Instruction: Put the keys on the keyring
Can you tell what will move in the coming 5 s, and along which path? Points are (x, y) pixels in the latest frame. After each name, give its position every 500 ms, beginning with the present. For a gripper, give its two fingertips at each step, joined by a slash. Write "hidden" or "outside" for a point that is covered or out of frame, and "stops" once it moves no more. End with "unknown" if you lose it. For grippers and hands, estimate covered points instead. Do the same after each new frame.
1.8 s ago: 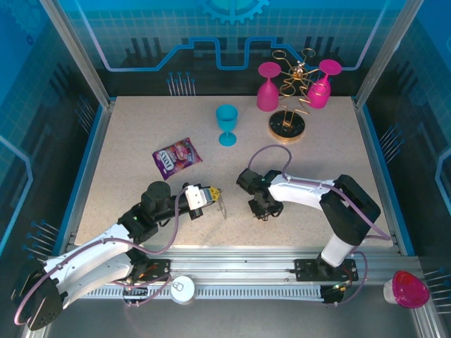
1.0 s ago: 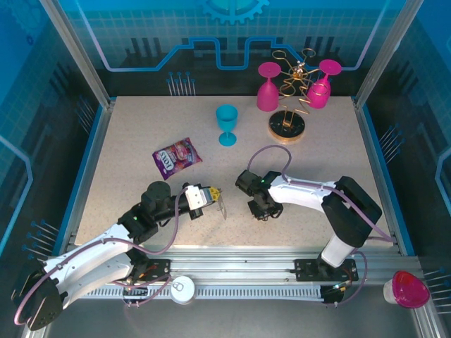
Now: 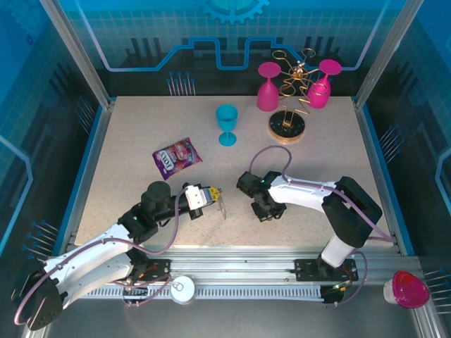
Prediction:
metal keyring with flat tag: (222, 205) (222, 205) (222, 205) (222, 205) (222, 205) (223, 208) (225, 212) stops
small black-headed key: hidden hidden hidden hidden (242, 200) (234, 205) (228, 206) stops
robot's left gripper: (219, 193)/(219, 193) (219, 193)/(219, 193) (219, 193)/(219, 193) (219, 193)/(219, 193) (219, 193)/(219, 193) (221, 196)/(221, 197) (222, 201)/(222, 201) stops
robot's right gripper: (269, 214)/(272, 213) (269, 214)/(272, 213) (269, 214)/(271, 213) (270, 213)/(270, 213) (250, 199)/(250, 198) (237, 201)/(237, 200) (231, 202)/(231, 201) (229, 200)/(229, 200) (228, 198)/(228, 198) (229, 197)/(229, 196) (229, 201)/(229, 200)

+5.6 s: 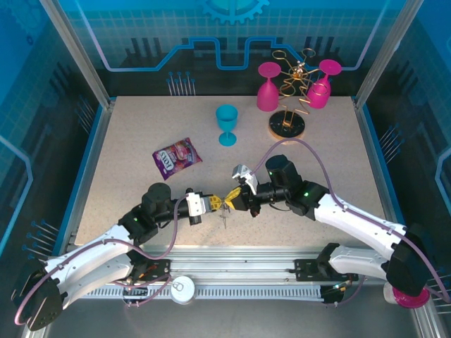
metal keyring with flat tag: (224, 213) (224, 213) (224, 213) (225, 212) (218, 202) (223, 209) stops
small black-headed key: (226, 206) (225, 202) (225, 201) (229, 189) (226, 191) (225, 195) stops
robot's left gripper: (222, 202)/(222, 202) (221, 202)/(221, 202) (221, 201)/(221, 201) (223, 200)/(223, 200) (219, 193)/(219, 193) (221, 197)/(221, 197) stops
robot's right gripper: (227, 201)/(227, 201) (227, 196)/(227, 196) (228, 195)/(228, 195) (232, 185)/(232, 185) (231, 186)/(231, 186) (229, 189)/(229, 188) (227, 194)/(227, 194) stops

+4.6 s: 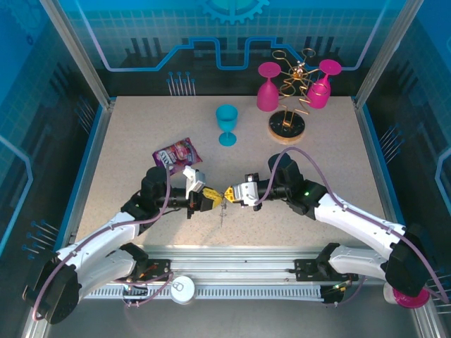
metal keyring with flat tag: (222, 211) (222, 209) (222, 206) (220, 203) (218, 196) (219, 198) (220, 199) (220, 200) (221, 210) (221, 226) (211, 232)
small black-headed key: (224, 200) (224, 196) (223, 194) (222, 195) (219, 192) (220, 191) (220, 193) (221, 194) (222, 205) (221, 225) (212, 232)
robot's left gripper: (221, 198)/(221, 198) (221, 196)/(221, 196) (220, 192)/(220, 192) (218, 185)/(218, 185) (216, 181)/(216, 181) (218, 183)/(218, 184) (218, 184)/(218, 184) (218, 184)/(218, 184) (217, 184)/(217, 186) (213, 183)/(213, 183) (189, 177)/(192, 178)
robot's right gripper: (226, 196)/(226, 195) (226, 194)/(226, 194) (225, 197)/(225, 196) (227, 209)/(224, 195) (236, 188)/(238, 180) (224, 190)/(225, 182) (221, 185)/(221, 182) (220, 184)/(220, 183) (223, 186)/(223, 185) (233, 185)/(235, 181) (232, 215)/(240, 207)

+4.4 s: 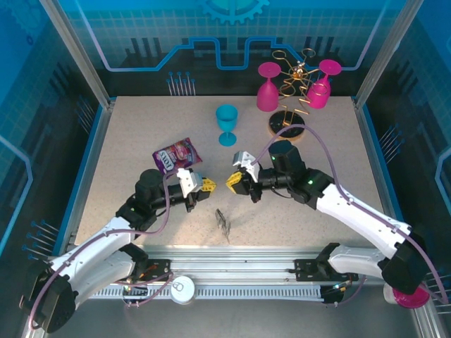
metal keyring with flat tag: (223, 225) (213, 231) (203, 237) (198, 239) (205, 236) (216, 236) (224, 227) (231, 218) (232, 223) (237, 221) (236, 219)
small black-headed key: (223, 224) (214, 231) (204, 237) (199, 240) (204, 238) (216, 243) (223, 228) (230, 213) (232, 217) (234, 217) (234, 213)
robot's left gripper: (216, 185)/(216, 185) (194, 176)/(196, 177) (174, 184)/(182, 182) (170, 184)/(177, 181) (169, 183)/(177, 180) (171, 181)/(178, 179) (197, 178)/(201, 181) (221, 202)/(222, 208) (231, 209)/(231, 213) (232, 211)/(232, 211) (231, 205)/(231, 205)
robot's right gripper: (228, 184)/(228, 184) (237, 203)/(244, 197) (217, 256)/(223, 244) (210, 274)/(212, 263) (209, 266)/(209, 265) (217, 236)/(218, 236) (232, 206)/(232, 206) (234, 206)/(234, 205) (233, 207)/(233, 206) (233, 207)/(233, 207) (236, 203)/(237, 202)

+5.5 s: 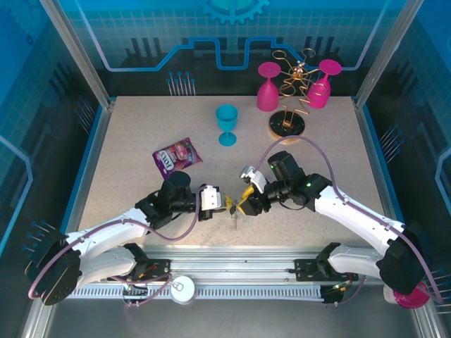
metal keyring with flat tag: (235, 216) (235, 214) (235, 211) (234, 208) (234, 205) (233, 203) (233, 204) (234, 205) (234, 206) (233, 204) (231, 201)
robot's left gripper: (231, 203)/(231, 203) (231, 203)/(231, 203) (231, 201)/(231, 202) (231, 207)/(231, 207) (231, 203)/(231, 203) (232, 197)/(232, 198) (233, 197)/(233, 197) (234, 197)/(234, 197) (234, 200)/(234, 200) (234, 198)/(234, 199) (234, 193)/(234, 193)
robot's right gripper: (239, 207)/(242, 198) (236, 205)/(239, 199) (236, 208)/(236, 208) (235, 210)/(235, 210) (238, 210)/(238, 209) (247, 205)/(253, 195) (237, 199)/(239, 192) (235, 198)/(236, 196) (237, 200)/(237, 200) (240, 207)/(243, 201) (234, 201)/(236, 195)

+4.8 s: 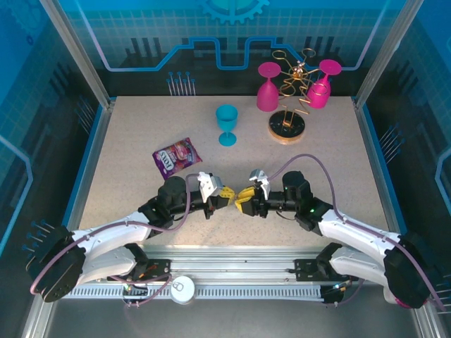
metal keyring with flat tag: (232, 201) (231, 201) (230, 202) (229, 203) (231, 203) (231, 203) (231, 203) (233, 208) (236, 216) (231, 217) (230, 217)
small black-headed key: (235, 201) (233, 201) (234, 201) (236, 202) (238, 204) (239, 206) (238, 207) (237, 209) (236, 212) stops
robot's left gripper: (235, 194)/(235, 194) (234, 192)/(234, 192) (234, 191)/(234, 191) (233, 195)/(233, 195) (234, 194)/(234, 194) (236, 196)/(236, 196) (235, 197)/(235, 197) (231, 197)/(232, 201) (232, 202)/(232, 203) stops

